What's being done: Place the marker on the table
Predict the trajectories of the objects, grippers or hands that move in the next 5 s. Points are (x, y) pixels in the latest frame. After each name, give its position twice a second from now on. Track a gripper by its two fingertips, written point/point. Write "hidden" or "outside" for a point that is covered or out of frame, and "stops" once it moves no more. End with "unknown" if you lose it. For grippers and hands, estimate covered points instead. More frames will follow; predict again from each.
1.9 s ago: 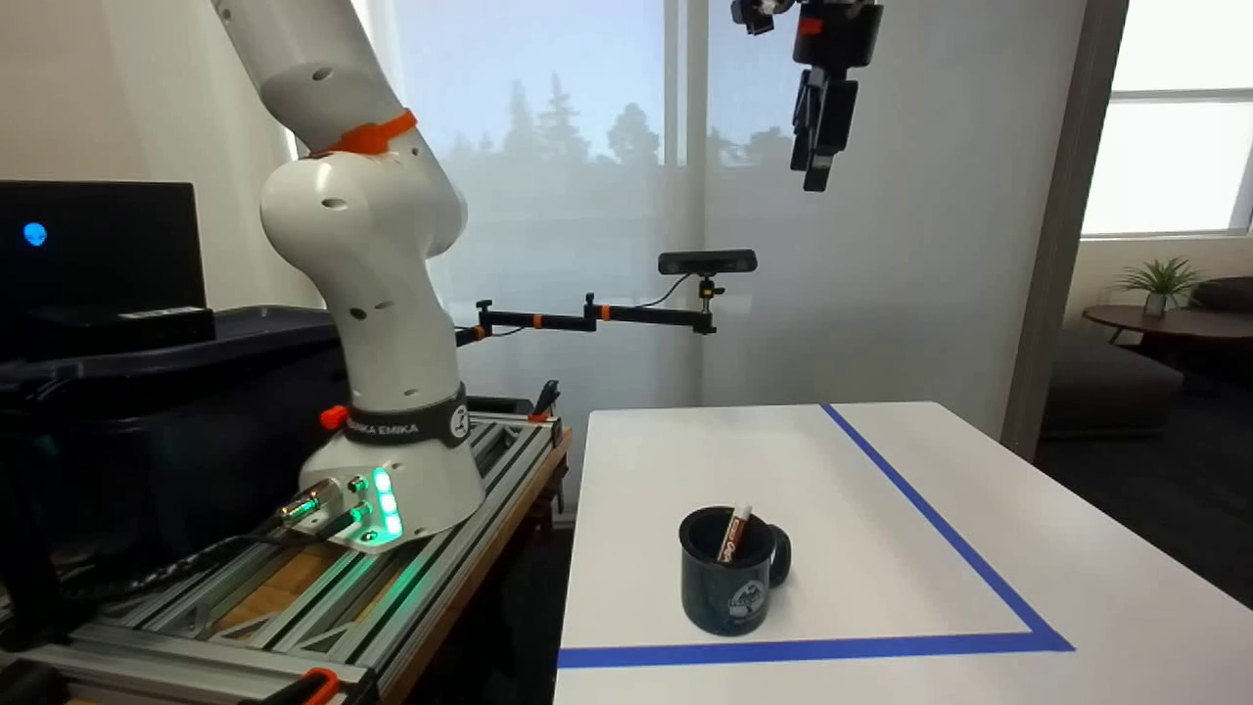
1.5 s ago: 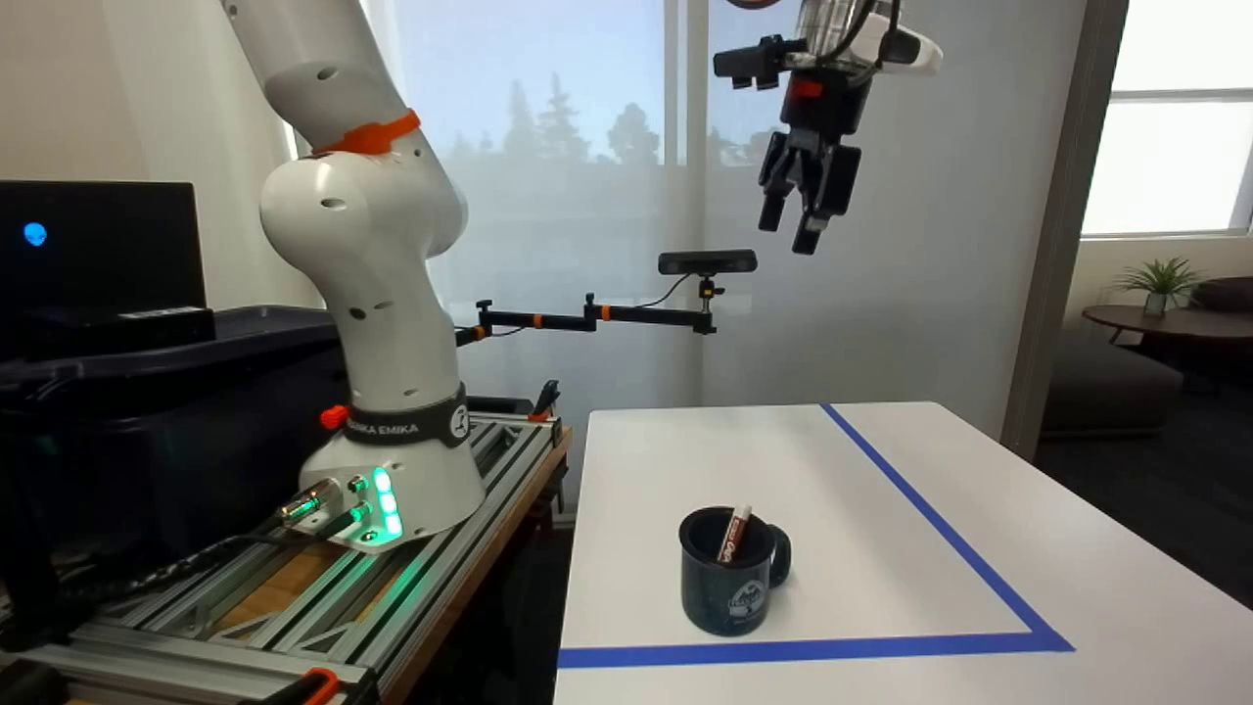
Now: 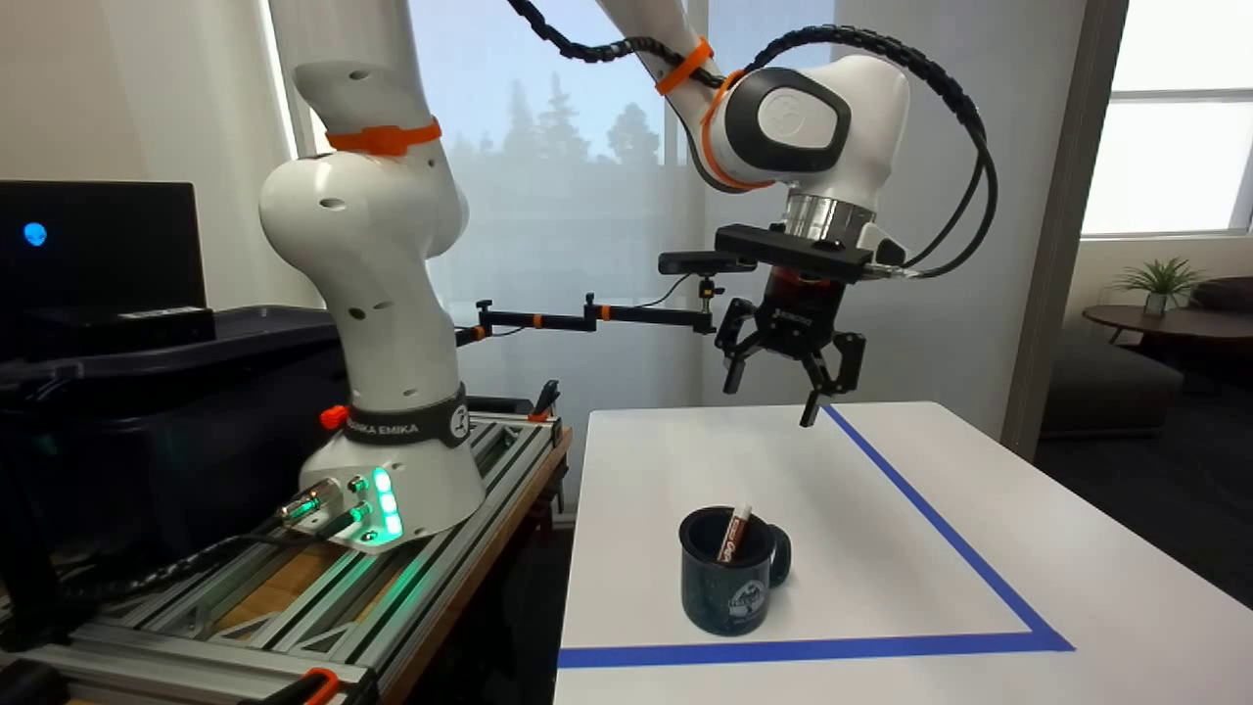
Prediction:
white marker with orange cap: (726, 558) (726, 558) (726, 558) (726, 558) (726, 558) (726, 558) (726, 558) (726, 558) (726, 558) (737, 536) (776, 502)
gripper: (804, 425)/(732, 395) (792, 451)/(719, 420) (786, 462)/(713, 428) (764, 503)/(697, 465) (770, 522)/(705, 485) (752, 524)/(718, 504) (762, 522)/(728, 505) (763, 524)/(733, 508) (756, 520)/(741, 513) (767, 504)/(751, 497) (784, 440)/(767, 433)

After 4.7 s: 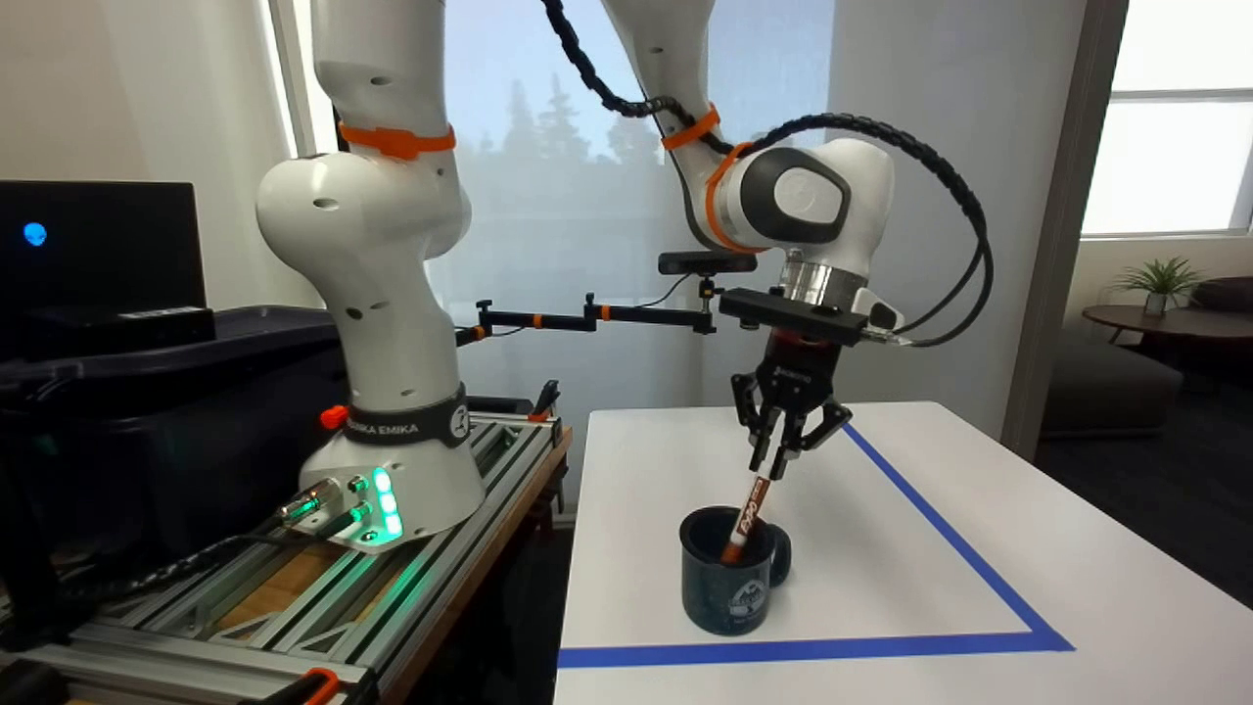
white marker with orange cap: (746, 519) (802, 488) (858, 456) (860, 506) (859, 548) (841, 550) (820, 546) (805, 541) (801, 545) stops
gripper: (775, 477)/(758, 470) (806, 408)/(787, 402) (873, 407)/(851, 407) (880, 462)/(860, 463) (860, 503)/(842, 504) (850, 512)/(833, 514) (818, 509)/(803, 510) (803, 507)/(789, 509) (792, 505)/(769, 508) (781, 494)/(724, 498) (764, 484)/(700, 474)

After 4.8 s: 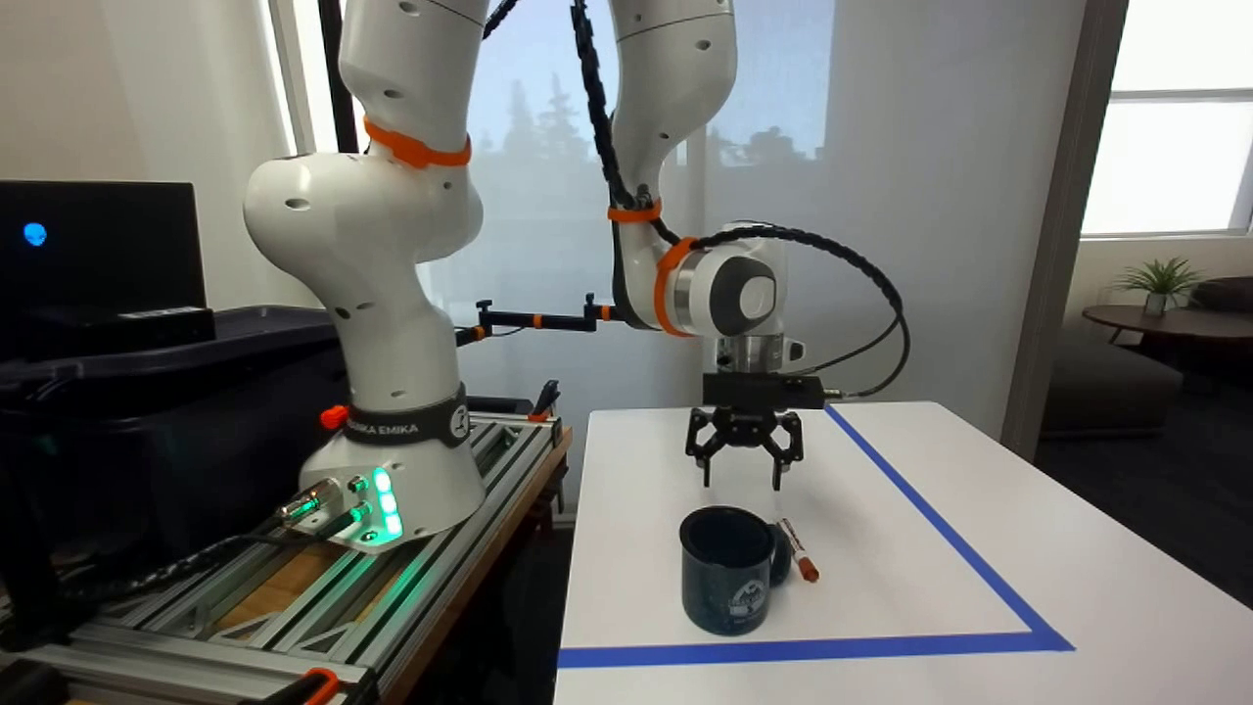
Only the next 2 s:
gripper: (773, 486)/(709, 484) (762, 474)/(701, 454) (760, 462)/(710, 432) (750, 454)/(717, 421) (750, 457)/(720, 424)

